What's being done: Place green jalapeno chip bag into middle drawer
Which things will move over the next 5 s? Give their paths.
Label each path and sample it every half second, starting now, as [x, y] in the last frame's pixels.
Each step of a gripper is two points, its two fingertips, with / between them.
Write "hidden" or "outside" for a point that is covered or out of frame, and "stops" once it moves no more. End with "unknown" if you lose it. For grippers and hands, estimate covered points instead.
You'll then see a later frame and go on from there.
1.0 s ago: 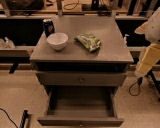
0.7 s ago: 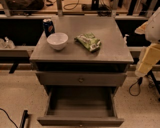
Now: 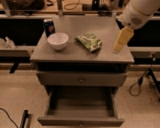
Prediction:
green jalapeno chip bag: [89, 42] [89, 42] [89, 42] [89, 42] [89, 42] [90, 42] [91, 42] [96, 40] [101, 38] [110, 55] [120, 71]
robot gripper with yellow fingers: [115, 53]/[119, 20] [101, 46]/[108, 20] [91, 46]/[99, 25] [88, 47]/[93, 34] [89, 47]/[92, 38] [90, 47]/[92, 40] [92, 47]/[93, 42] [97, 45]/[98, 40] [102, 44]/[104, 39] [112, 61]/[112, 55] [122, 77]/[121, 71]

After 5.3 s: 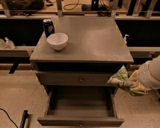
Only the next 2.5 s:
green jalapeno chip bag: [126, 82] [115, 88] [99, 100] [97, 100] [91, 98] [83, 99]
robot gripper with yellow fingers: [128, 88]/[127, 82] [119, 94]/[117, 87] [103, 107]/[102, 101] [102, 106]/[100, 100] [96, 104]/[94, 98] [88, 104]/[87, 99]

